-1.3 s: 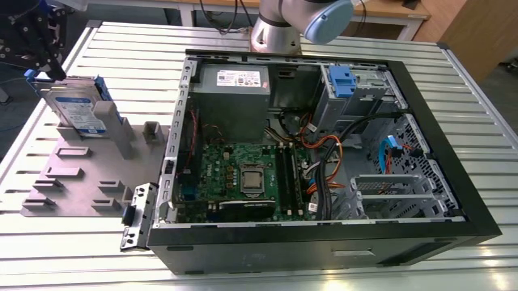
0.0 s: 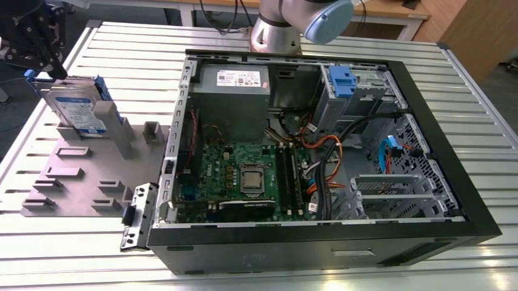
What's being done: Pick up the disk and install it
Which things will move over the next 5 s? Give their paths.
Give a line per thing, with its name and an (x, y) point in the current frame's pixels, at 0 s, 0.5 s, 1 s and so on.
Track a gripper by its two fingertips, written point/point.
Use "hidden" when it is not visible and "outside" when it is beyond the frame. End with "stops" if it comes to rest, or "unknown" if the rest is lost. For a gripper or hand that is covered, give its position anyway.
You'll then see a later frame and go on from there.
gripper: (65, 83)/(65, 84) (66, 84)/(66, 84) (66, 84)/(66, 85) (66, 84)/(65, 84) (65, 83)/(65, 83) (65, 83)/(65, 84) (65, 83)/(65, 84) (67, 81)/(63, 86) (69, 77)/(60, 90) (71, 74)/(58, 92) (73, 78)/(61, 96)

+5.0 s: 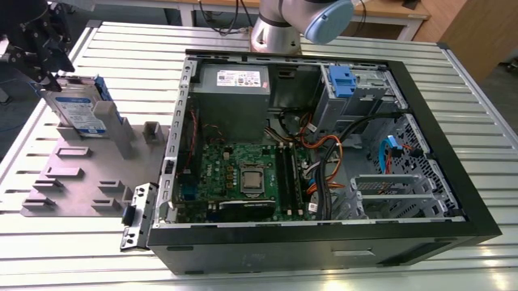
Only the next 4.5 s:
gripper: (73, 78)/(61, 96) (75, 82)/(64, 100) (77, 86)/(66, 104) (78, 89)/(68, 107) stops

